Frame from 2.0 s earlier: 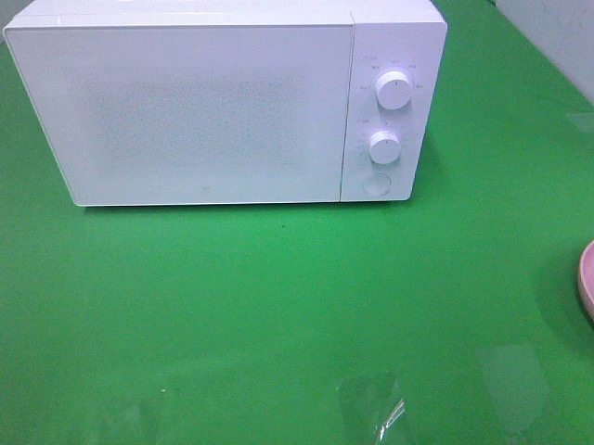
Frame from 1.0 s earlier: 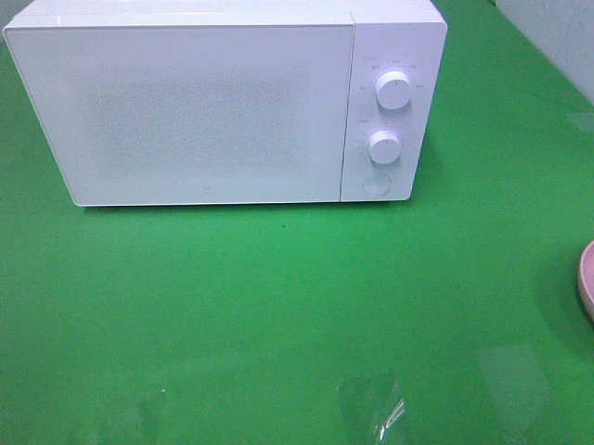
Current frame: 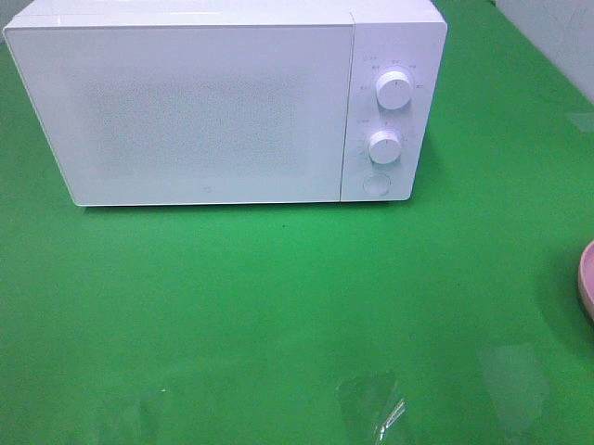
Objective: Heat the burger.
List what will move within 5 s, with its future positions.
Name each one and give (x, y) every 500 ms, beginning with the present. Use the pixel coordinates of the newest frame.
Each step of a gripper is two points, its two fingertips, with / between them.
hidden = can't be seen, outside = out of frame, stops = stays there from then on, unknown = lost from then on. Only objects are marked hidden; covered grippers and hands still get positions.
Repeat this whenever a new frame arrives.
black robot gripper: outside outside (526, 113)/(534, 113) (487, 129)/(494, 130) (422, 155)/(429, 158) (397, 159)/(404, 162) (382, 171)/(389, 173) (402, 188)/(406, 195) (406, 204)/(407, 211) (396, 193)/(397, 201) (387, 187)/(388, 194)

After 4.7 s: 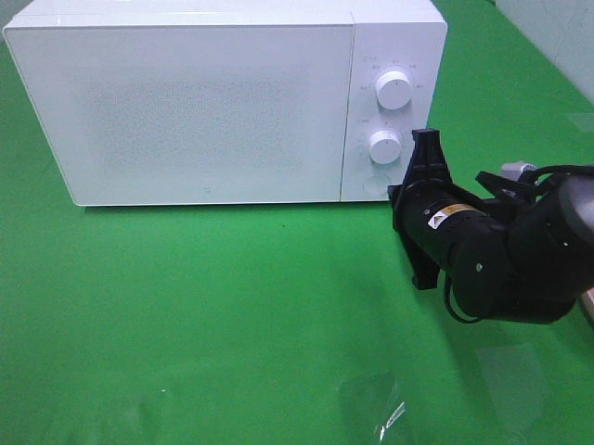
white microwave door: (190, 115) (190, 115) (190, 115) (190, 115) (183, 132) (170, 161) (147, 180) (123, 197) (100, 213) stops
black robot gripper: (393, 189)/(394, 197) (384, 185)/(385, 193) (379, 183)/(380, 190) (376, 182)/(377, 188) (374, 181)/(375, 187) (373, 181)/(373, 187) (376, 184)/(377, 191) (381, 189)/(382, 195) (385, 193)/(386, 199) (423, 218)/(442, 215) (461, 244)/(498, 230)

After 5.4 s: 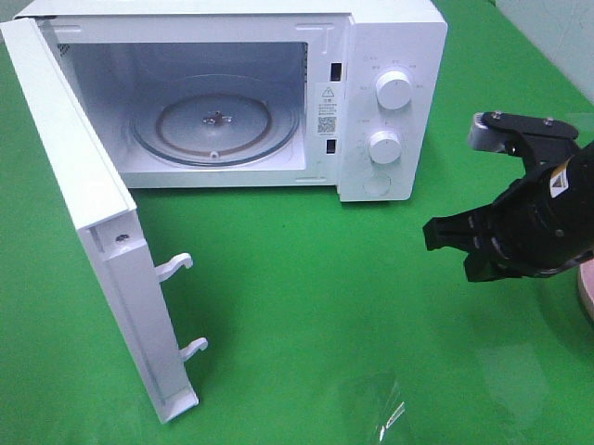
black robot gripper: (492, 264)/(543, 243) (519, 246)/(570, 224) (550, 249)/(590, 228) outside outside (580, 305)/(592, 277) (571, 317)/(592, 287) (585, 316)/(592, 296) (592, 313)/(592, 302) (592, 314)/(592, 304) (592, 320)/(592, 311)

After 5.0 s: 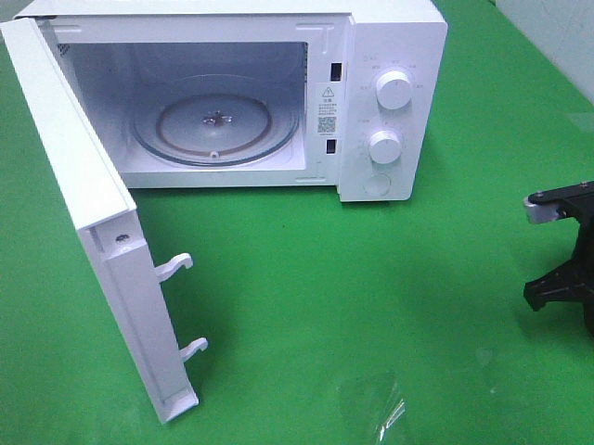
pink plate: hidden hidden hidden hidden hidden hidden (592, 239) (592, 241) (592, 244) (559, 242) (512, 234)
burger with lettuce: hidden hidden hidden hidden hidden hidden hidden hidden (592, 202) (567, 199) (517, 189)
black robot gripper: (592, 320)/(592, 311) outside outside outside outside outside outside outside (592, 287)/(592, 276) (577, 282)/(577, 271) (544, 269)/(544, 258)

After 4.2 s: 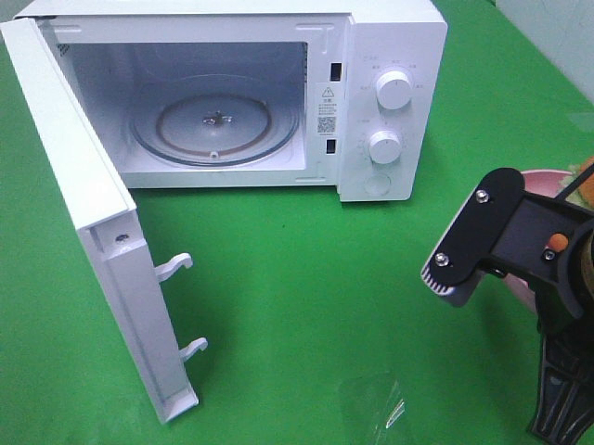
pink plate: (585, 247) (537, 238) (490, 230) (443, 222) (400, 218) (370, 223) (338, 231) (330, 229) (321, 222) (310, 213) (279, 202)
burger with lettuce: (592, 204) (544, 194) (493, 185) (443, 175) (391, 164) (353, 166) (319, 177) (310, 181) (302, 174) (293, 167) (267, 157)
black robot gripper: (592, 289)/(592, 278) (561, 276)/(562, 265) (529, 263)/(529, 252) (496, 250)/(497, 239) (464, 246)/(464, 235) (442, 249)/(441, 238) (426, 253)/(425, 241) (428, 247)/(428, 236) (418, 238)/(418, 227) (405, 229)/(405, 219) (363, 217)/(363, 207)

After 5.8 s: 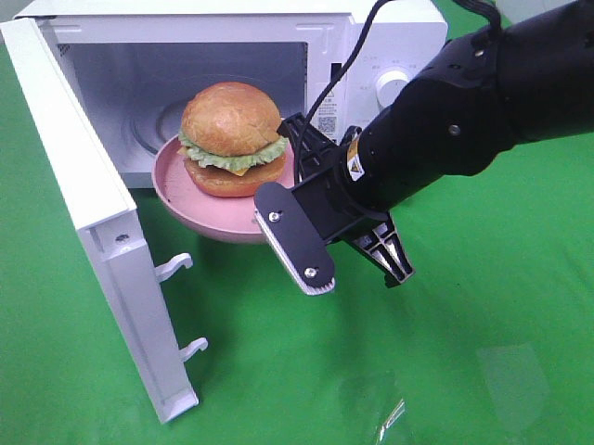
pink plate: (238, 183) (229, 171) (220, 159) (212, 148) (204, 136) (210, 123) (215, 123) stops
burger with lettuce: (233, 139) (225, 129) (218, 119) (210, 109) (200, 100) (206, 91) (209, 93) stops
black robot gripper: (305, 192)/(305, 184) (289, 181)/(289, 172) (273, 169)/(273, 161) (257, 158)/(257, 150) (240, 148)/(240, 140) (237, 138)/(237, 131) (238, 139)/(238, 131) (239, 148)/(233, 114) (239, 150)/(233, 107) (252, 161)/(244, 100) (265, 176)/(256, 96)

